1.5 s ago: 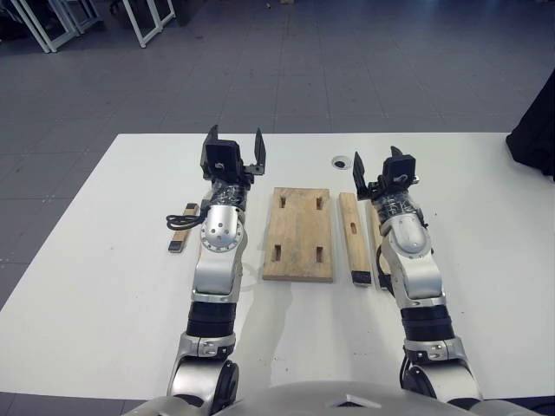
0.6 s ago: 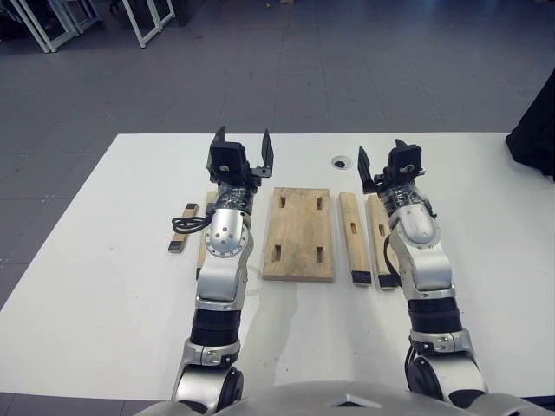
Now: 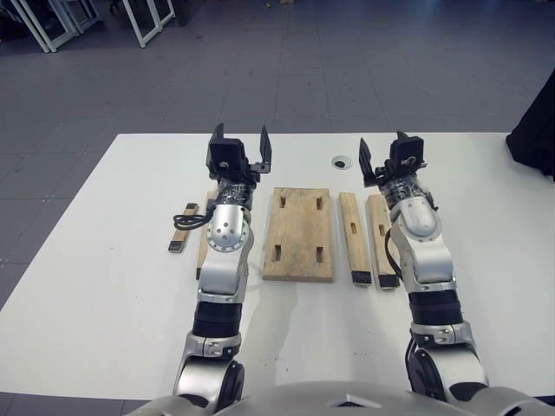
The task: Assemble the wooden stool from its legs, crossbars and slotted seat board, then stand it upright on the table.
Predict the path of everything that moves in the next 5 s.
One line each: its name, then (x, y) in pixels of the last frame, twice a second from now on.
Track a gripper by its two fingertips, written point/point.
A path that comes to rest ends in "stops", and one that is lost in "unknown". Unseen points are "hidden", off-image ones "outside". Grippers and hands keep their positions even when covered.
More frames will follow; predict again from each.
short wooden crossbar with black ends: hidden hidden (415, 232) (411, 219) (323, 141) (298, 171) (282, 172) (249, 160) (204, 194) (198, 206) (199, 208)
left gripper: (222, 123)/(264, 126) (207, 130)/(250, 130) (192, 137)/(236, 135) (206, 147)/(233, 133) (290, 161)/(307, 154) (284, 147)/(297, 143) (268, 147)/(279, 145) (234, 134)/(244, 135) (189, 166)/(198, 167) (185, 178)/(193, 180) (185, 183)/(193, 184)
right gripper: (362, 138)/(398, 131) (386, 191)/(414, 185) (410, 244)/(430, 239) (408, 229)/(423, 228) (328, 166)/(341, 156) (309, 195)/(321, 182) (312, 202)/(326, 187) (322, 206)/(346, 186) (339, 181)/(373, 165) (340, 173)/(375, 159) (344, 162)/(382, 147)

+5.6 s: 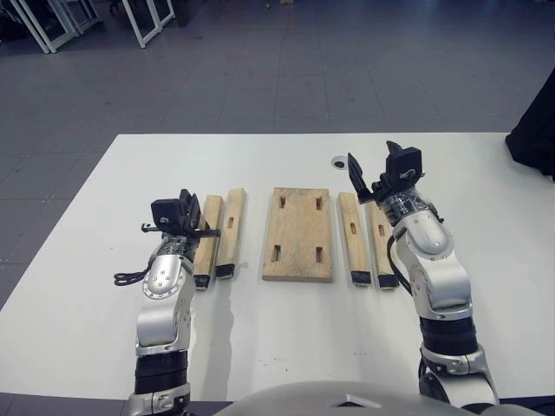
short wooden crossbar with black ends: (197, 216) (193, 211) (201, 214) (196, 212) (196, 212) (197, 212) (199, 212) (199, 212) (199, 212) (194, 211) (173, 166)
slotted wooden leg: (207, 241) (205, 238) (210, 243) (209, 243) (209, 243) (209, 243) (209, 243) (209, 243) (210, 243) (205, 238) (201, 189)
left gripper: (187, 193)/(195, 194) (186, 188)/(193, 189) (185, 205)/(214, 208) (180, 171)/(200, 169) (155, 116)/(175, 114) (180, 136)/(198, 135) (191, 144)/(210, 147) (199, 190)/(221, 196) (189, 235)/(217, 238) (191, 248)/(217, 251) (191, 210)/(213, 210)
right gripper: (349, 153)/(387, 141) (334, 161)/(370, 146) (334, 160)/(370, 145) (330, 157)/(367, 140) (325, 159)/(362, 142) (331, 152)/(367, 134) (347, 142)/(385, 131) (360, 146)/(396, 143) (363, 149)/(400, 148) (356, 150)/(393, 147) (354, 139)/(390, 135)

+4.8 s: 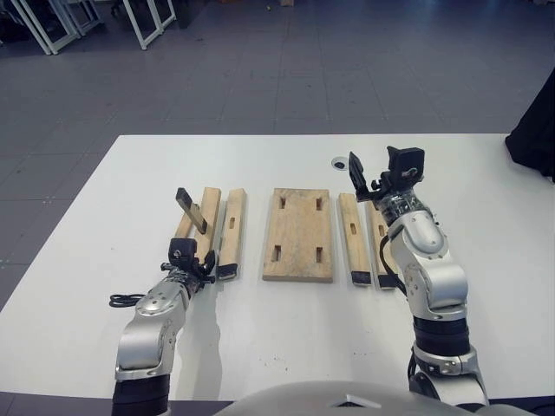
short wooden crossbar with black ends: (192, 211) (144, 100) (234, 170) (246, 203) (284, 141) (311, 89) (314, 92) (307, 110) (299, 128) (293, 148) (294, 172)
slotted wooden leg: (205, 233) (196, 122) (304, 194) (311, 228) (353, 175) (380, 125) (376, 125) (365, 137) (351, 145) (340, 155) (339, 173)
slotted wooden seat board: (299, 234) (299, 234) (299, 234) (299, 234) (299, 234) (299, 234) (299, 234) (297, 241) (293, 258) (290, 272) (292, 274)
left gripper: (193, 248)/(212, 250) (188, 153)/(214, 148) (271, 233)/(293, 248) (278, 260)/(299, 280) (285, 257)/(299, 279) (278, 252)/(292, 278) (273, 257)/(287, 288) (277, 267)/(284, 303) (273, 287)/(272, 329) (270, 304)/(263, 350) (269, 304)/(263, 350)
right gripper: (350, 152)/(388, 146) (360, 120)/(395, 118) (332, 146)/(328, 165) (322, 185)/(315, 186) (363, 130)/(355, 125) (390, 82)/(386, 76) (383, 87)/(384, 79) (366, 104)/(370, 95) (341, 124)/(349, 110) (321, 145)/(331, 127) (321, 166)/(328, 148)

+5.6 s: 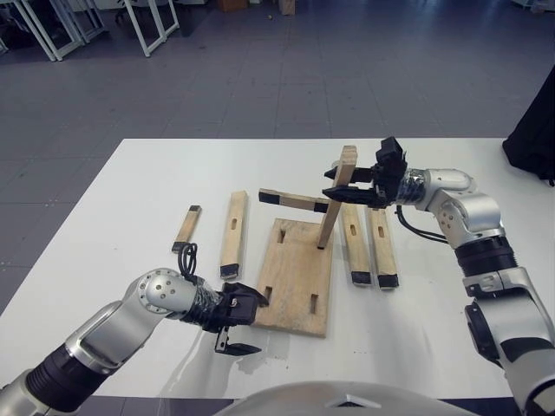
short wooden crossbar with black ends: (294, 201) (296, 202) (302, 193) (304, 186) (299, 188) (296, 187) (300, 184) (296, 185) (290, 187) stops
slotted wooden leg: (337, 196) (341, 196) (346, 190) (346, 183) (341, 182) (338, 181) (343, 179) (338, 179) (332, 179) stops
slotted wooden seat board: (295, 277) (298, 275) (302, 273) stops
slotted wooden leg: (355, 238) (365, 242) stops
left gripper: (269, 304)/(262, 350) (276, 302)/(270, 349) (279, 302)/(277, 347) (284, 296)/(292, 338) (286, 296)/(295, 338) (288, 292)/(298, 334) (284, 279)/(296, 320) (277, 285)/(288, 327) (257, 283)/(272, 320) (219, 256)/(244, 280) (182, 229)/(217, 241)
right gripper: (322, 192)/(324, 174) (332, 257)/(336, 240) (345, 235)/(352, 213) (376, 72)/(400, 42) (316, 150)/(333, 123) (316, 140)/(334, 118) (328, 129)/(350, 110) (329, 130)/(351, 112) (334, 140)/(357, 123) (351, 132)/(378, 118) (369, 124)/(399, 112)

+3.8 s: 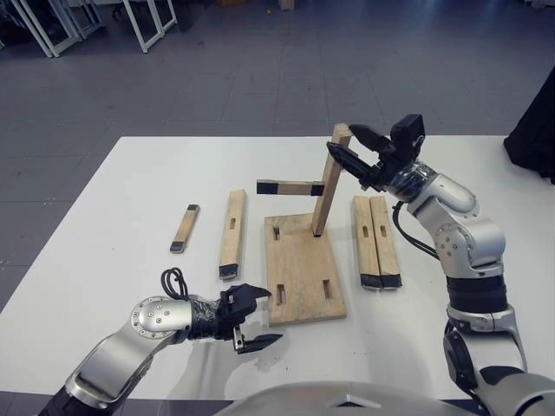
slotted wooden leg: (385, 242) (385, 242) (385, 242) (385, 242) (385, 242) (387, 240) (373, 198) (323, 181) (288, 240) (278, 232) (246, 208)
left gripper: (271, 294)/(283, 335) (234, 267)/(255, 296) (197, 240)/(228, 257) (172, 217)/(211, 223) (179, 219)/(221, 223) (185, 218)/(230, 221) (211, 203)/(248, 207) (265, 199)/(284, 211) (291, 218)/(298, 232) (281, 214)/(288, 226) (250, 195)/(261, 208)
right gripper: (327, 143)/(349, 126) (344, 135)/(370, 120) (362, 127)/(391, 115) (382, 148)/(414, 143) (380, 209)/(408, 207) (379, 257)/(405, 256) (375, 231)/(395, 227) (345, 233)/(358, 218) (324, 285)/(331, 262) (329, 298)/(331, 274) (330, 316)/(329, 285)

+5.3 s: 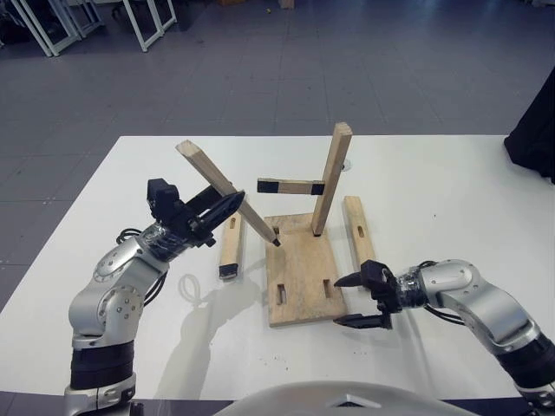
short wooden crossbar with black ends: (290, 186) (291, 186) (292, 189) (291, 201) (291, 210) (293, 212) (296, 213) (298, 216) stops
slotted wooden leg: (332, 179) (333, 179) (333, 181) (331, 187) (330, 193) (333, 196) (336, 196) (339, 195) stops
slotted wooden seat board: (303, 270) (303, 270) (304, 272) (312, 285) (318, 294) (319, 296) (320, 296) (323, 295) stops
slotted wooden leg: (228, 192) (233, 202) (238, 211) (243, 215) (247, 220) (251, 223) (254, 223) (256, 223) stops
left gripper: (232, 183)/(245, 192) (237, 192)/(252, 203) (242, 199)/(257, 213) (248, 204)/(261, 219) (254, 209)/(264, 226) (258, 213)/(267, 230) (262, 213)/(271, 230) (264, 214)/(273, 232) stops
right gripper: (333, 321)/(334, 284) (338, 329)/(331, 291) (346, 338)/(332, 299) (365, 344)/(347, 306) (377, 350)/(356, 312) (375, 351)/(355, 312) (355, 319)/(340, 294) (316, 246)/(308, 254) (276, 174)/(277, 214) (285, 177)/(284, 216) (295, 195)/(295, 233)

